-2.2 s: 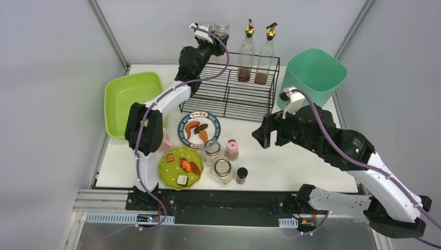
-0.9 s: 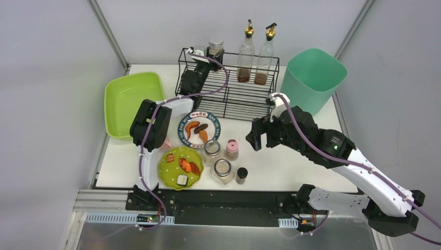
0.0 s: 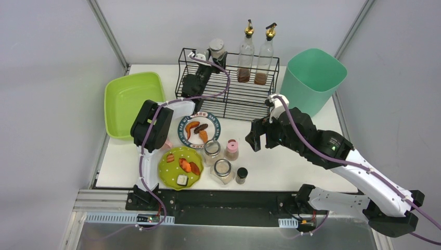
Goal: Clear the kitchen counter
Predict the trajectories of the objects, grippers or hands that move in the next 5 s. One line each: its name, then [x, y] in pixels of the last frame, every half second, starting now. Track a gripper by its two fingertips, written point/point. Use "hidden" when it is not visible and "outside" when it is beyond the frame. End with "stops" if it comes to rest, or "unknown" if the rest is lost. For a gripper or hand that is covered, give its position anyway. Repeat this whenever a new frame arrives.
wide glass jar with metal lid: [223, 171] [223, 171] [223, 171] [223, 171] [223, 171] [223, 171] [223, 171] [223, 171] [223, 171] [220, 168] [218, 161]
robot's left gripper: [214, 47]/[226, 51] [213, 49]/[226, 52] [212, 49]/[228, 54] [204, 37]/[224, 43] [178, 49]/[201, 53] [160, 106]/[183, 109] [169, 135]/[189, 138] [166, 137]/[186, 140] stops
robot's right gripper: [247, 137]/[265, 129] [247, 138]/[266, 130] [247, 138]/[266, 130] [248, 138]/[266, 131] [243, 144]/[262, 138] [223, 160]/[240, 153] [214, 166]/[234, 157] [213, 169]/[232, 161] [214, 171]/[229, 164] [213, 172]/[227, 164] [209, 160]/[225, 151]

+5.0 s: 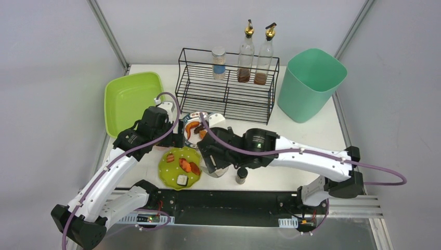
wide glass jar with metal lid: [216, 164] [236, 120] [249, 102] [261, 87] stops
robot's left gripper: [164, 137]/[184, 140] [163, 137]/[184, 140] [163, 138]/[184, 140] [163, 138]/[184, 140] [164, 138]/[184, 140] [164, 138]/[184, 140] [164, 138]/[184, 140] [161, 136]/[182, 139] [145, 133]/[167, 132] stops
robot's right gripper: [208, 161]/[224, 152] [231, 116]/[249, 112] [243, 89]/[260, 89] [256, 80]/[272, 83] [256, 81]/[271, 84] [255, 80]/[272, 83] [249, 86]/[270, 87] [225, 117]/[247, 113] [201, 142]/[222, 134] [203, 151]/[223, 144] [205, 154]/[221, 147]

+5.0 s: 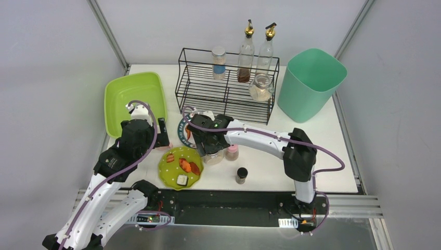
wide glass jar with metal lid: [212, 153] [213, 151] [209, 118] [225, 84] [234, 80] stops
robot's left gripper: [143, 134]/[165, 132] [143, 134]/[166, 132] [143, 134]/[166, 132] [143, 134]/[166, 132] [143, 134]/[166, 132] [143, 134]/[166, 132] [144, 134]/[166, 132] [144, 134]/[167, 132] [145, 134]/[167, 133] [170, 138]/[190, 140] [192, 141]/[210, 146]
robot's right gripper: [206, 153]/[221, 147] [207, 151]/[221, 145] [202, 117]/[219, 112] [220, 85]/[237, 84] [228, 80]/[244, 80] [232, 84]/[247, 85] [233, 84]/[249, 85] [231, 83]/[249, 84] [229, 84]/[249, 85] [235, 106]/[257, 105] [241, 146]/[264, 141]

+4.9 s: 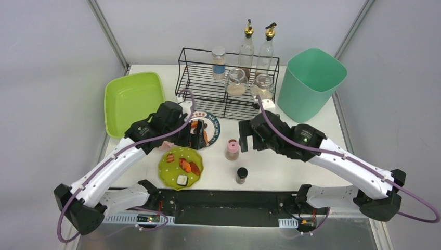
spice shaker with pink lid: [232, 150] [232, 150] [232, 150] [232, 150] [231, 148] [226, 132] [217, 100] [208, 83] [213, 84] [216, 85] [217, 84]
robot's left gripper: [188, 140]/[206, 144] [209, 139]/[227, 146] [220, 138]/[239, 143] [226, 145]/[242, 149] [230, 145]/[238, 147] [225, 134]/[234, 136] [207, 92]/[216, 94] [203, 80]/[212, 79] [210, 82]/[218, 82] [211, 81]/[222, 81] [208, 81]/[226, 81]
robot's right gripper: [240, 141]/[263, 136] [246, 167]/[268, 161] [253, 172]/[274, 167] [256, 171]/[277, 168] [257, 172]/[278, 170] [254, 172]/[275, 169] [251, 172]/[272, 169] [247, 173]/[268, 170] [243, 176]/[263, 172] stops

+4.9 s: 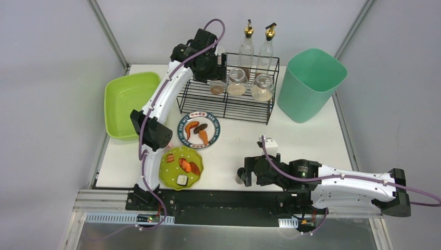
small shaker with black cap: [241, 175] [241, 175] [241, 175] [241, 175] [241, 175] [241, 175] [240, 175] [232, 156] [218, 118] [206, 87] [200, 84]
robot's left gripper: [208, 81]/[226, 81] [211, 87]/[230, 89] [221, 125]/[238, 134] [225, 153]/[241, 163] [232, 164]/[251, 175] [234, 167]/[251, 176] [240, 170]/[247, 174] [237, 155]/[244, 159] [216, 105]/[225, 107] [198, 80]/[206, 81] [195, 77]/[203, 77]
robot's right gripper: [243, 177]/[263, 174] [244, 172]/[265, 169] [263, 161]/[284, 161] [277, 150]/[299, 155] [276, 146]/[297, 153] [275, 147]/[296, 154] [274, 149]/[294, 156] [273, 148]/[293, 155] [269, 150]/[289, 156] [265, 151]/[285, 157] [263, 152]/[282, 158]

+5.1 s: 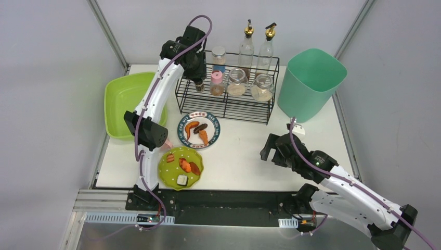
small shaker with black cap: [198, 83] [198, 84] [199, 83] [202, 75] [202, 75] hidden [202, 75] stops
robot's left gripper: [196, 78]/[203, 78] [196, 79]/[204, 78] [192, 80]/[208, 80] [192, 80]/[209, 79] [187, 83]/[207, 83] [175, 108]/[198, 108] [165, 134]/[187, 134] [166, 144]/[187, 143] [169, 148]/[189, 147] stops
robot's right gripper: [262, 152]/[281, 158] [260, 153]/[280, 158] [260, 154]/[279, 159] [260, 155]/[279, 160] [261, 153]/[280, 158] [259, 147]/[278, 152] [243, 148]/[261, 151] [222, 149]/[238, 152] [211, 139]/[220, 143] [209, 140]/[216, 145] [209, 138]/[212, 141]

